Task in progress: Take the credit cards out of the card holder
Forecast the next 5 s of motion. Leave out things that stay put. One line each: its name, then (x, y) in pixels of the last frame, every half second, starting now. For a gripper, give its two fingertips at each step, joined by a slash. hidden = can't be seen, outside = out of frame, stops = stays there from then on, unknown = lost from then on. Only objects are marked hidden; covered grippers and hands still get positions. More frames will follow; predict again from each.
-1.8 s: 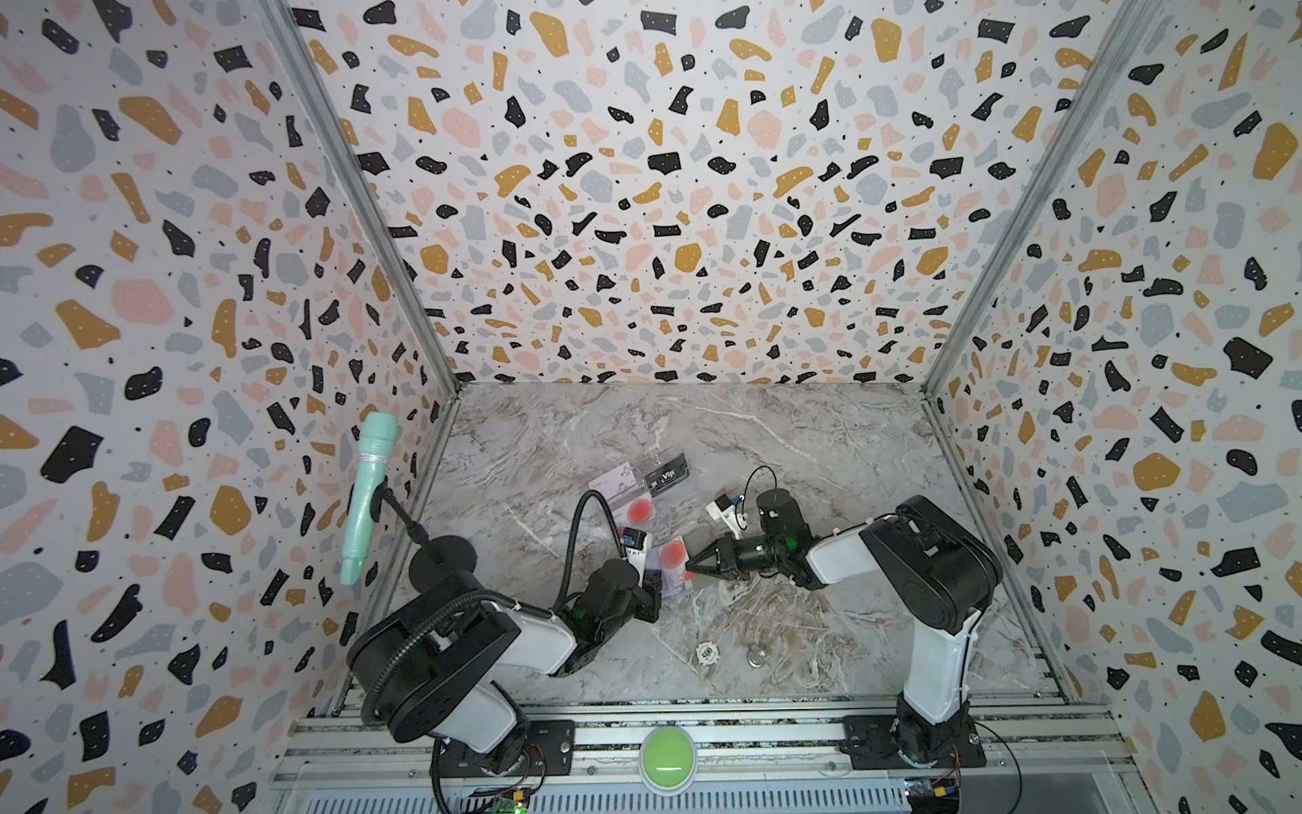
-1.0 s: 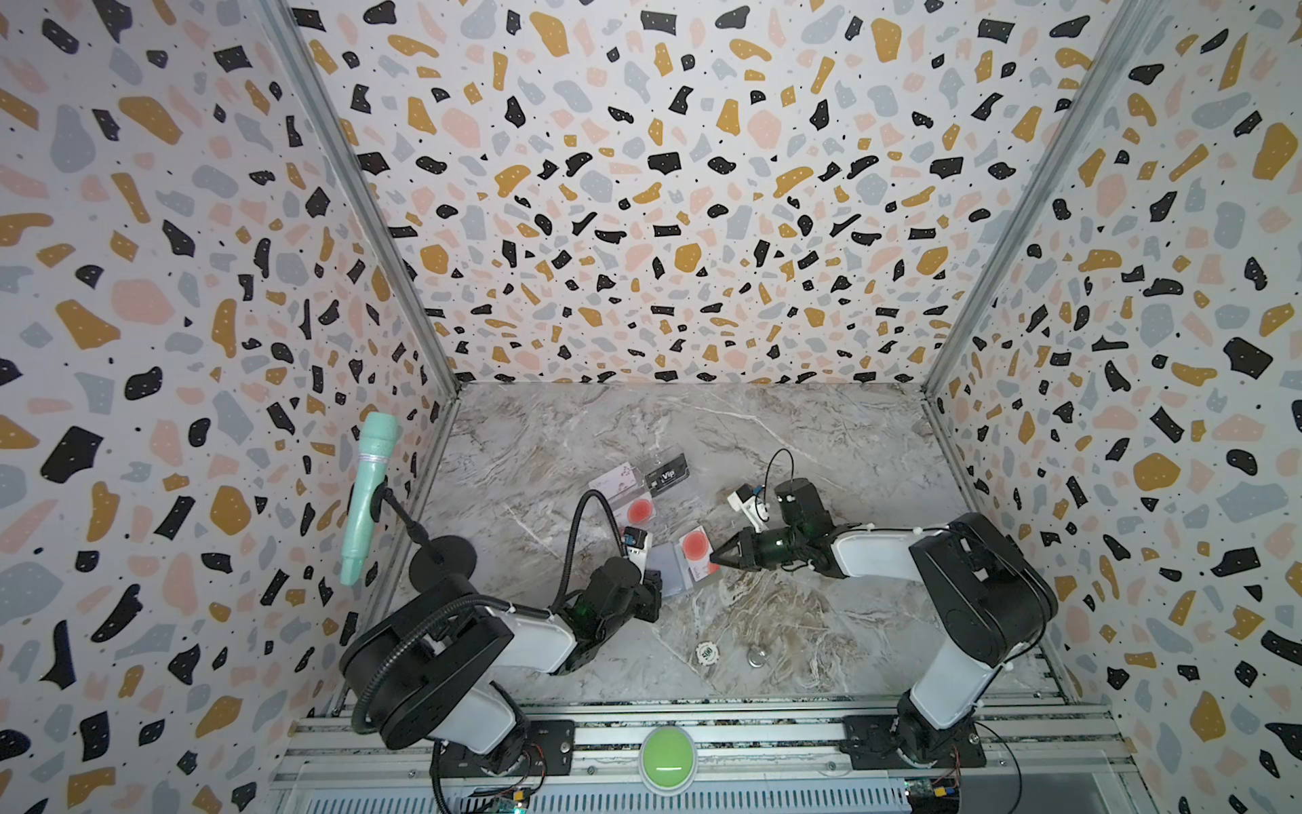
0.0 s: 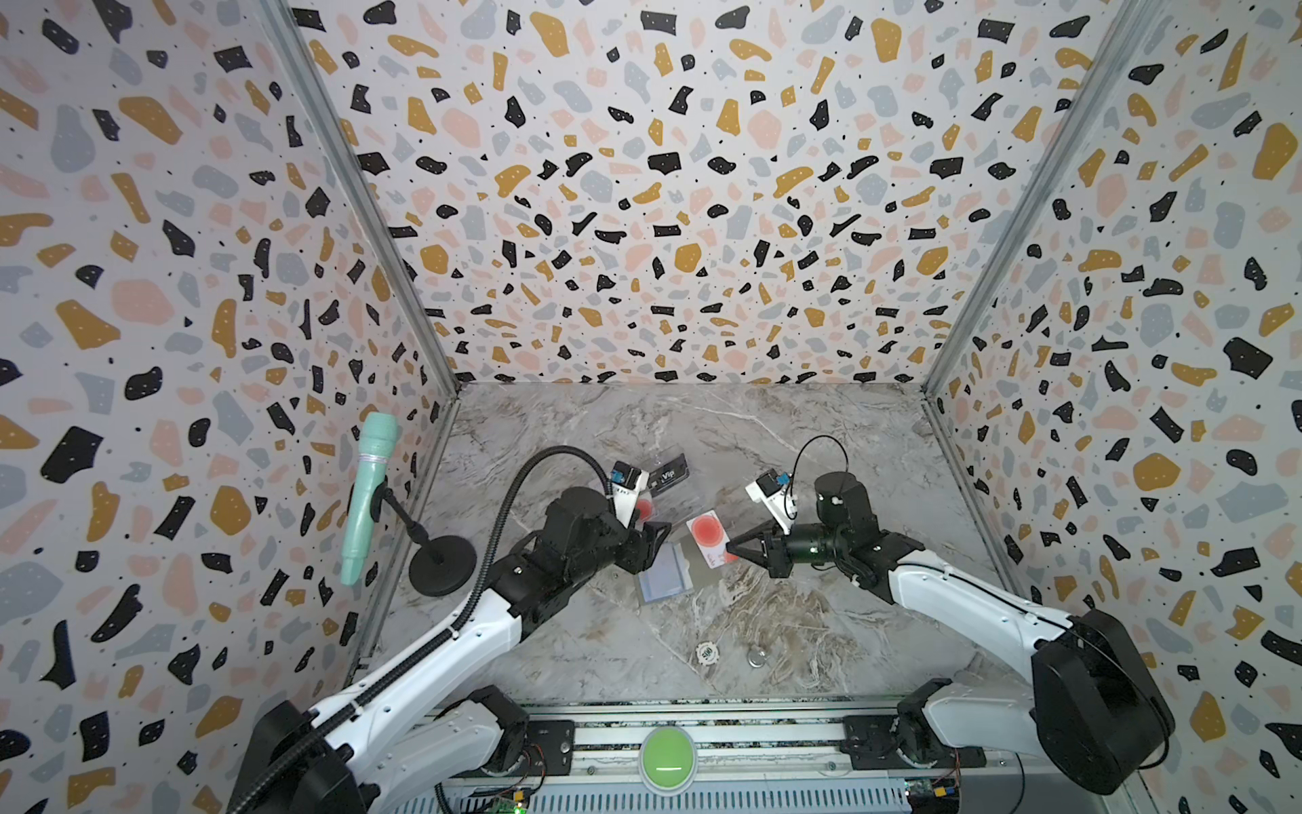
white card with red circle: (708, 537) (710, 543) (708, 523) (704, 521) (704, 523) (702, 551) (688, 580) (686, 584) (688, 586) (698, 578) (685, 561)
robot's left gripper: (641, 512)/(669, 526) (671, 508)/(693, 529) (678, 516)/(692, 530) (694, 518)/(696, 522) (695, 521)/(695, 521) (697, 545)/(697, 545) (683, 572)/(683, 572) (684, 577)/(684, 577) (685, 579)/(685, 581) (691, 571)/(692, 579) (691, 571)/(691, 571)
robot's right gripper: (728, 547)/(728, 547) (730, 553)/(730, 553) (729, 536)/(729, 536) (723, 531)/(723, 531) (716, 532)/(716, 523) (733, 530)/(743, 502) (718, 561)/(719, 541) (701, 576)/(700, 563) (700, 578)/(700, 577) (716, 569)/(716, 568) (721, 574)/(716, 550)

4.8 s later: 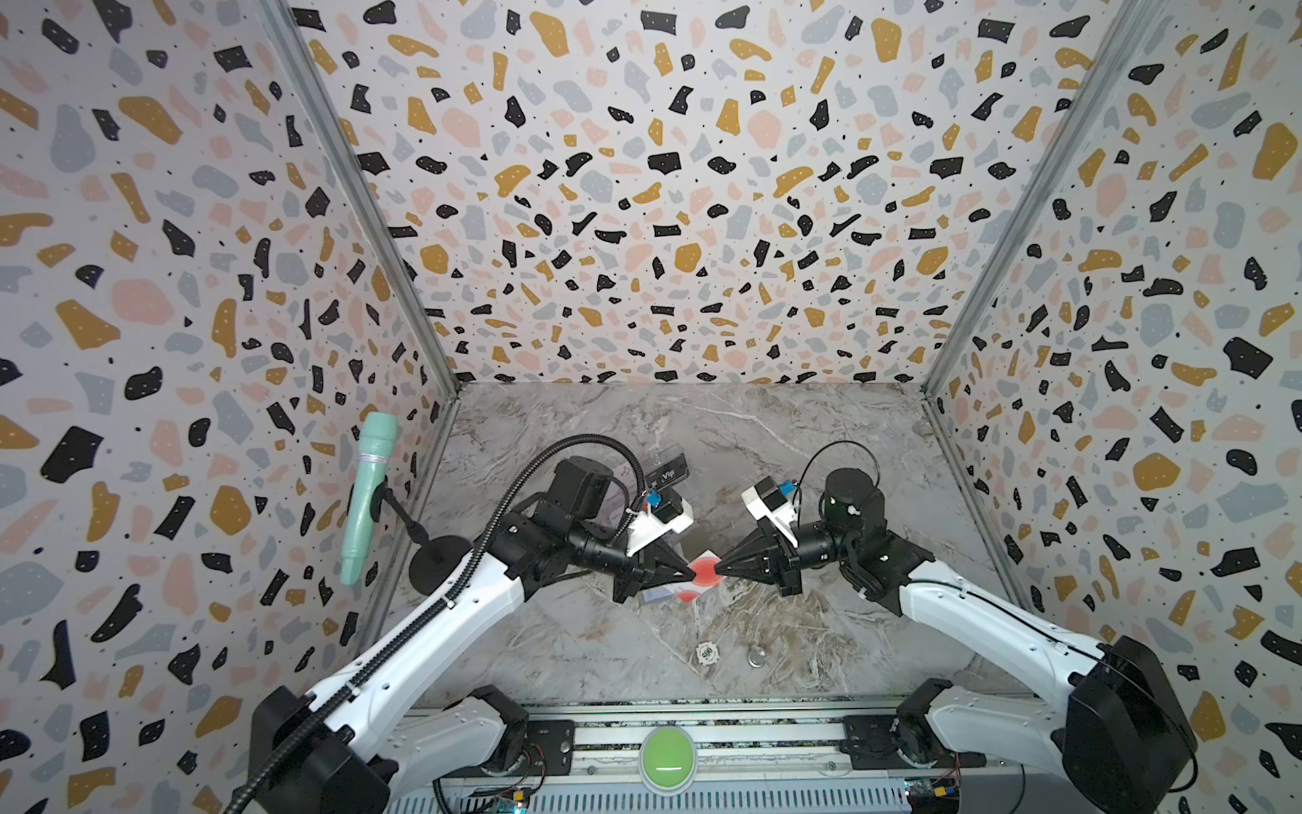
white card with red circle: (698, 576) (666, 540) (640, 512) (637, 516) (635, 517) (634, 516) (633, 514) (631, 512) stops
robot's left gripper: (693, 575)/(693, 575) (664, 531)/(664, 531) (646, 502)/(646, 502) (639, 509)/(639, 509) (636, 515)/(636, 515) (635, 517)/(635, 517) (633, 516)/(633, 516) (634, 514)/(634, 514) (626, 493)/(626, 493) (631, 496)/(631, 496) (629, 504)/(629, 504)
robot's right gripper: (716, 568)/(716, 567) (729, 551)/(737, 519) (739, 541)/(756, 514) (746, 538)/(765, 513) (750, 538)/(769, 513) stops

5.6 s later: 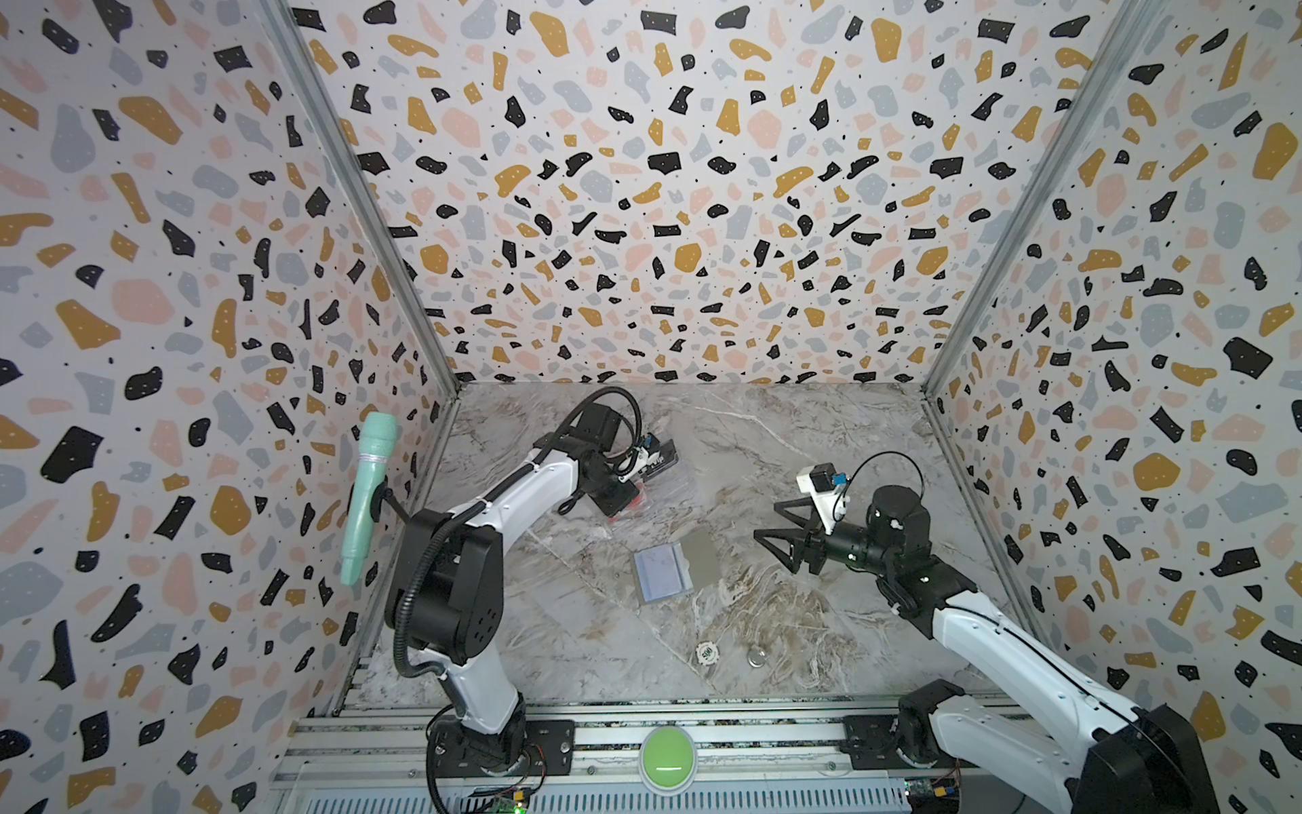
robot's left gripper: (625, 495)/(625, 495) (623, 495)/(623, 495) (623, 489)/(623, 489) (618, 492)/(618, 492) (616, 491)/(618, 493) (614, 488)/(618, 492) (611, 470)/(619, 476) (623, 534)/(632, 537) (630, 578)/(632, 578) stops
robot's right gripper: (756, 532)/(775, 508) (756, 532)/(775, 508) (757, 531)/(775, 508) (757, 532)/(775, 508) (758, 531)/(776, 507) (758, 531)/(776, 507) (755, 531)/(775, 511) (721, 534)/(746, 515) (674, 557)/(698, 539) (648, 572)/(675, 551) (647, 581)/(675, 559)

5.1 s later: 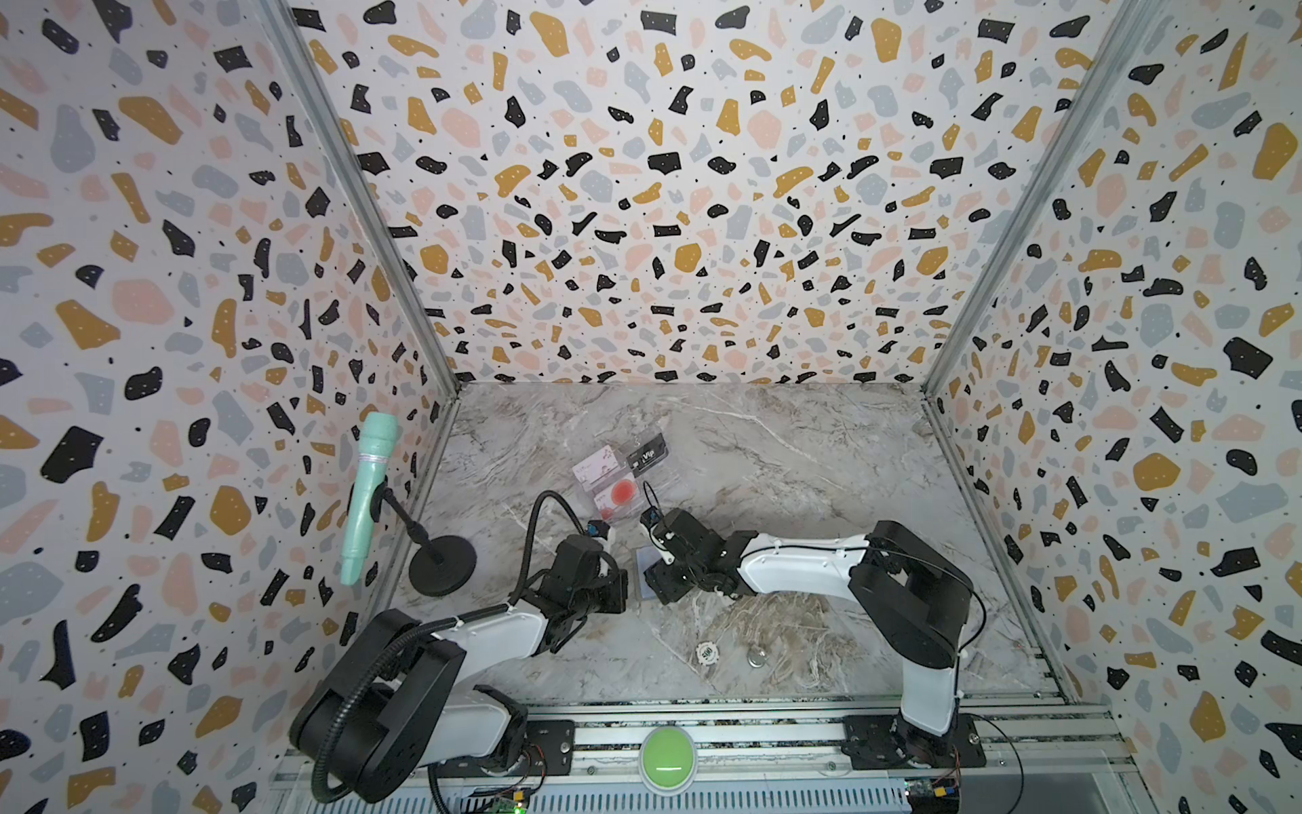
robot's left gripper: (624, 581)/(624, 581) (635, 564)/(635, 564) (636, 560)/(636, 560) (630, 566)/(630, 566) (628, 570)/(628, 570) (628, 574)/(628, 574) (637, 561)/(637, 561) (652, 566)/(652, 566) (643, 575)/(643, 575) stops
robot's right gripper: (650, 579)/(677, 558) (656, 574)/(681, 555) (653, 577)/(684, 553) (648, 580)/(679, 554) (656, 575)/(682, 553) (672, 565)/(693, 549) (672, 560)/(692, 547) (677, 560)/(696, 546) (683, 553)/(700, 540) (699, 538)/(716, 526) (714, 528)/(732, 516)

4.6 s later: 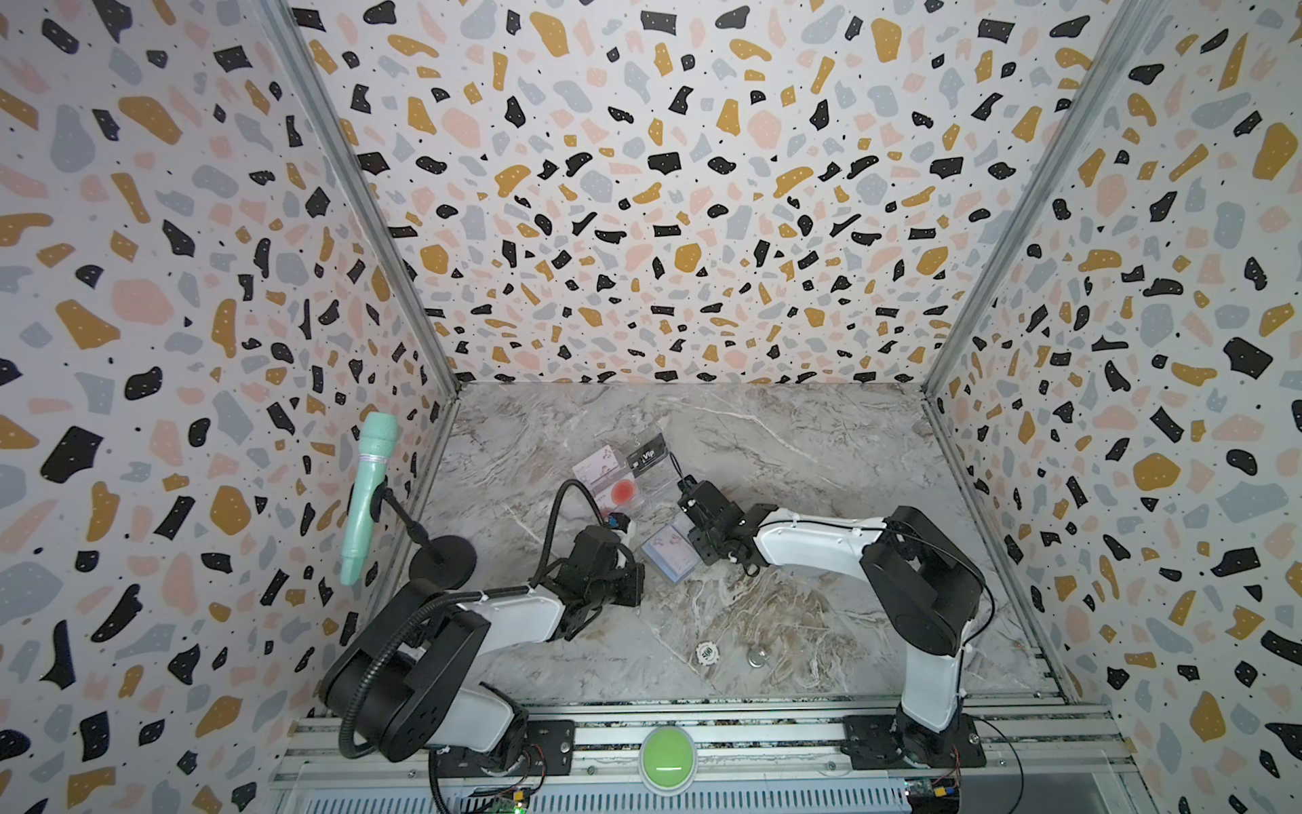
robot's left gripper: (642, 574)/(642, 574) (641, 575)/(641, 575) (640, 576)/(640, 576) (640, 574)/(640, 574) (640, 566)/(640, 566) (663, 558)/(663, 558) (663, 571)/(663, 571) stops
robot's right gripper: (705, 534)/(722, 522) (716, 522)/(736, 510) (724, 503)/(747, 494) (712, 531)/(723, 527) (724, 548)/(725, 548) (721, 560)/(734, 560) (701, 522)/(719, 517) (691, 557)/(704, 553) (684, 567)/(697, 564) stops

